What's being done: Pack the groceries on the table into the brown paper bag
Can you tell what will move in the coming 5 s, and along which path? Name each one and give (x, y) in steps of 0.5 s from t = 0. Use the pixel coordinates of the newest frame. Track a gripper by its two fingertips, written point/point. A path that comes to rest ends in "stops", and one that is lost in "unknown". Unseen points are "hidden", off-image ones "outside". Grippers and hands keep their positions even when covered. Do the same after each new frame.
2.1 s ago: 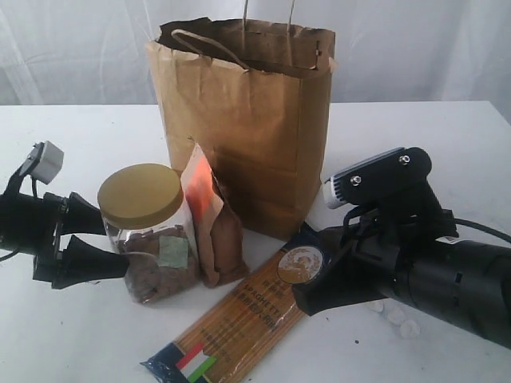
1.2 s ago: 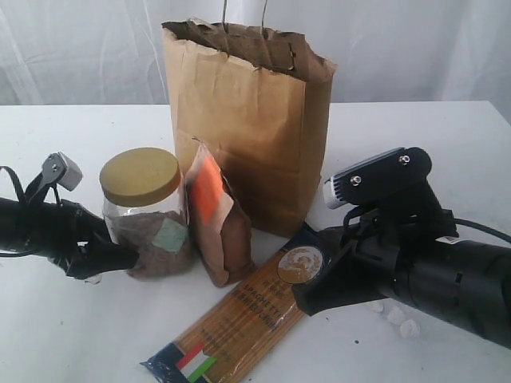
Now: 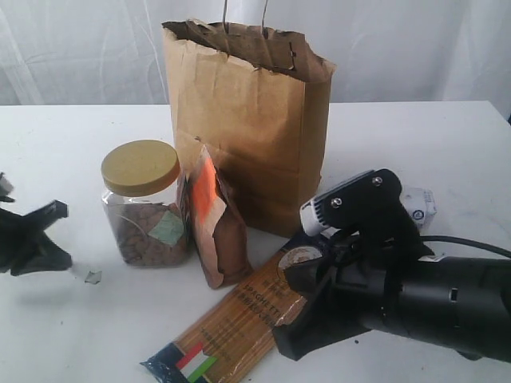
clear nut jar with gold lid: (146, 204) (146, 204) (146, 204) (149, 205) (156, 206) (163, 207) (167, 207) stops
brown pouch with orange label: (218, 219) (218, 219) (218, 219) (220, 219) (225, 219) (230, 219) stops
robot's left gripper: (67, 263)/(70, 261) outside outside outside/(21, 155) (68, 179)/(87, 220) (114, 189)/(127, 233) (128, 203)/(139, 248) (137, 205)/(146, 252) (145, 197)/(158, 242) (144, 196)/(160, 233) (146, 203)/(158, 238)
robot's right gripper: (292, 277)/(292, 276) (269, 311)/(269, 310) (278, 296)/(278, 296) (279, 295)/(279, 295) (278, 295)/(278, 295) stops

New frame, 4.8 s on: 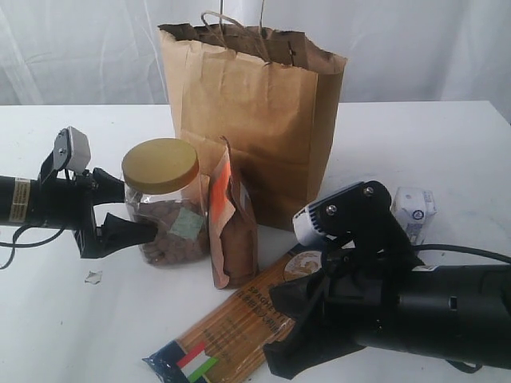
clear nut jar with gold lid: (167, 202) (166, 207) (168, 201) (181, 197) stops
robot's left gripper: (145, 200)/(159, 233) (146, 205)/(157, 241) (138, 188)/(152, 224) (141, 183)/(142, 185) (129, 173)/(140, 194) (116, 170)/(134, 196) (98, 133)/(124, 157) (103, 146)/(127, 157) (104, 153)/(122, 153) (107, 163)/(108, 162) outside
robot's right gripper: (276, 298)/(276, 298) (276, 298)/(276, 298) (274, 302)/(274, 302) (273, 302)/(274, 302) (273, 302)/(274, 302) (251, 280)/(251, 280) (194, 157)/(194, 157) (257, 8)/(257, 8) outside (449, 32)/(449, 32) outside

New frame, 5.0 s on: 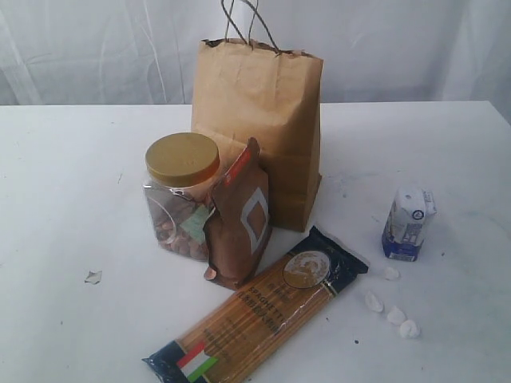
robot's right gripper: outside (353, 28)/(372, 26) (414, 2)/(416, 3) (296, 183)/(296, 183) (248, 239)/(248, 239) (166, 149)/(232, 143) (203, 145)/(262, 157) (217, 169)/(269, 179) (249, 185)/(250, 185) (246, 159)/(266, 158) (175, 157)/(239, 176)

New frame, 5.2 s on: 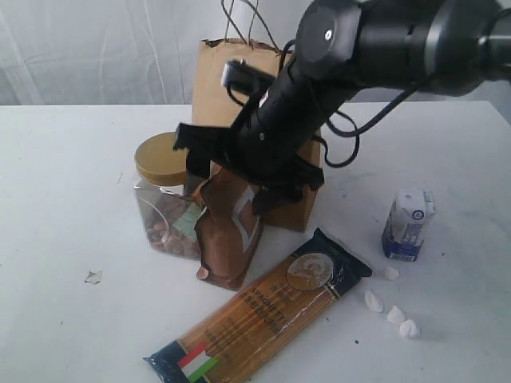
brown pouch with orange label: (230, 222) (233, 219) (237, 216) (219, 211) (182, 134) hidden hidden hidden hidden hidden (319, 11)
robot's right gripper: (185, 191)/(247, 207) (201, 235)/(250, 249) (213, 235)/(241, 243) (223, 250)/(254, 251) (164, 156)/(202, 160) outside outside outside (243, 11)/(269, 14) outside (327, 16)/(354, 14)

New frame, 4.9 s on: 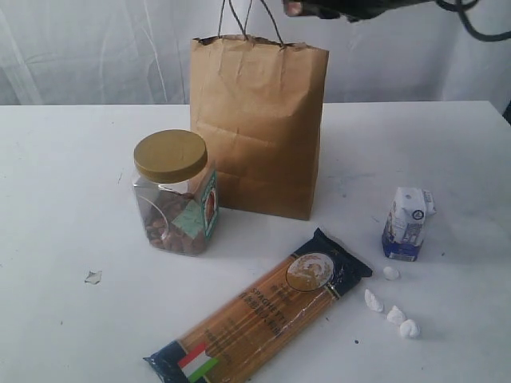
brown pouch with orange label: (305, 2) (374, 26) (380, 1) hidden (278, 2) (293, 13) (291, 10) (282, 6) (251, 6) (258, 19) (272, 14)
robot's left gripper: outside outside outside outside (229, 21)/(230, 21) (233, 36)/(234, 36) (234, 41)/(235, 40) (224, 19)/(225, 19) (213, 20)/(214, 19) stops
robot's right gripper: outside (432, 20)/(455, 22) outside outside outside (307, 38)/(317, 39) (302, 32)/(312, 35) (295, 17)/(304, 22) (263, 17)/(272, 24) (267, 39)/(278, 45) (282, 21)/(296, 26)

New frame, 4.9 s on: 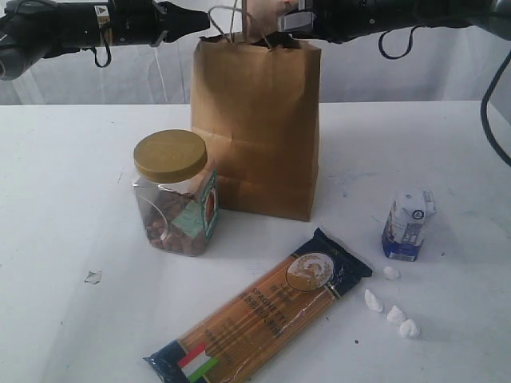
brown pouch with orange label: (275, 12) (259, 21) hidden hidden hidden hidden hidden hidden hidden hidden hidden
robot's left gripper: (213, 20)/(214, 19) (213, 20)/(214, 19) (213, 20)/(214, 19) (213, 20)/(214, 19) outside outside outside outside outside (22, 58)/(24, 57) (152, 73)/(163, 75)
robot's right gripper: (281, 23)/(294, 28) (268, 46)/(280, 51) (273, 65)/(291, 67) (302, 55)/(325, 49) (340, 3)/outside (429, 20)/(429, 20) outside outside outside outside outside

